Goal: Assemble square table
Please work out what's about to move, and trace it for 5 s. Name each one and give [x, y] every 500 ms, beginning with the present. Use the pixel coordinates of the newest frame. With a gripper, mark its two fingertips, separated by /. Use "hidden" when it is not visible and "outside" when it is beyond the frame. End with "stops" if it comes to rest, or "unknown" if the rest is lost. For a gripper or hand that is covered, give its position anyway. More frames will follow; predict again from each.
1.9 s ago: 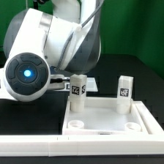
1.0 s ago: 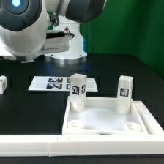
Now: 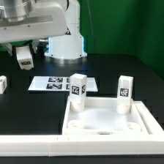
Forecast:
white table leg: [25, 58] [20, 67] [38, 76] [55, 80] [77, 86] [107, 96] [125, 101] [136, 104] [139, 107] [141, 110] [141, 110]
white square tabletop: [103, 117] [103, 117] [103, 117] [103, 117] [103, 117] [103, 117] [103, 117] [103, 118] [105, 118] [107, 118] [107, 118]
gripper: [17, 56]/[30, 54] [14, 62]/[28, 61] [31, 67]/[46, 66] [45, 70]/[61, 70] [73, 72]/[89, 72] [95, 81]/[111, 81] [122, 87]/[138, 87] [132, 89]/[148, 89] [132, 93]/[147, 92] [136, 96]/[151, 95] [126, 96]/[159, 95]

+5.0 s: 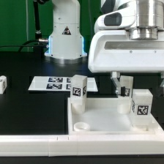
gripper: [126, 96]/[159, 95] [123, 89]/[158, 88] [121, 87]/[156, 86] [122, 92]/[157, 91] [127, 99]/[162, 99] [135, 100]/[154, 100] [136, 100]/[152, 101] [136, 99]/[150, 102] [137, 99]/[146, 104] [133, 98]/[154, 106] [127, 99]/[160, 106]

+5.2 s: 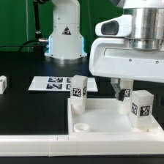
white table leg: [141, 111] [141, 111] [141, 111] [141, 111] [140, 111] [141, 111] [141, 111] [141, 111] [141, 111] [140, 112] [138, 112]
gripper: [126, 101]/[161, 105] [128, 102]/[162, 102] [136, 102]/[151, 102] [136, 101]/[152, 103] [136, 100]/[148, 104] [136, 100]/[144, 105] [128, 98]/[155, 107] [129, 98]/outside [127, 101]/[162, 102] [131, 102]/[150, 101] [133, 102]/[149, 103]

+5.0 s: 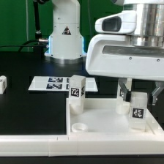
white table leg: [138, 112] [140, 112] [141, 112] [141, 112] [141, 112] [141, 112] [140, 112] [139, 112] [139, 113] [140, 113] [141, 113]
gripper: [133, 102]/[149, 103] [134, 100]/[146, 104] [135, 99]/[144, 105] [130, 98]/[160, 106] [125, 101]/[160, 106] [123, 105]/[157, 105] [129, 104]/[155, 104] [135, 104]/[150, 104] [136, 103]/[151, 106] [135, 102]/[145, 107] [135, 102]/[143, 107]

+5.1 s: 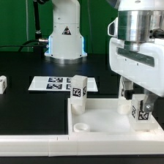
gripper: [132, 100]/[146, 109] [127, 99]/[154, 109] [128, 102]/[163, 106] [127, 104]/[160, 105] [135, 105]/[150, 105] [137, 104]/[152, 107] [139, 103]/[149, 107] [136, 100]/[156, 110] [130, 102]/[161, 109] [129, 103]/outside [129, 105]/[161, 105]

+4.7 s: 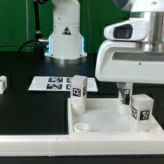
white table leg: [141, 114] [142, 114] [139, 114] [139, 113] [139, 113] [139, 113] [139, 113] [139, 113] [136, 113] [133, 113] [130, 113]
white square tabletop: [107, 119] [107, 119] [106, 119] [105, 119] [106, 119] [106, 119] [106, 119] [105, 119] [103, 118] [101, 117] [100, 117]
gripper: [131, 105]/outside [136, 105]/[155, 105] [134, 105]/[149, 106] [135, 104]/[148, 107] [134, 102]/[149, 108] [124, 101]/[156, 109] [123, 102]/[159, 104] [123, 104]/[154, 102] [131, 104]/[145, 103] [130, 102]/[146, 104] [122, 100]/[137, 104]

